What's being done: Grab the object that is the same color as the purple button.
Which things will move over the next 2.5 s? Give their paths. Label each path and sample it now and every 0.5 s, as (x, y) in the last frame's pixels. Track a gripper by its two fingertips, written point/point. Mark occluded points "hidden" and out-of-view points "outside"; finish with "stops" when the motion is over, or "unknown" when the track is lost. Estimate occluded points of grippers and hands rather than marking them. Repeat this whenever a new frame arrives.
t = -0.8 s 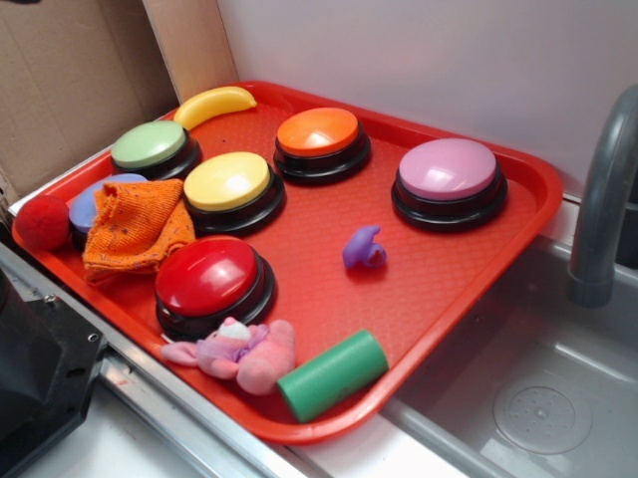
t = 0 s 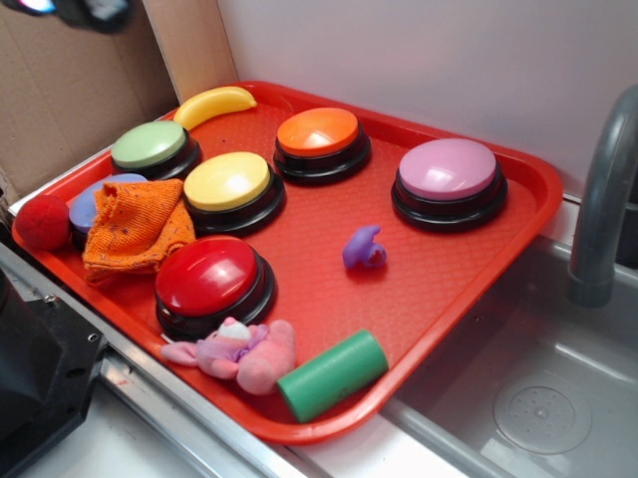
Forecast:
small purple toy: (364, 249) (364, 249) (364, 249) (364, 249) (353, 256) (353, 250)
robot's right gripper: (54, 16)/(110, 26) (213, 110)/(287, 127) (281, 175)/(354, 196) (313, 225)/(380, 252) (320, 258)/(386, 289) (337, 253)/(386, 274)

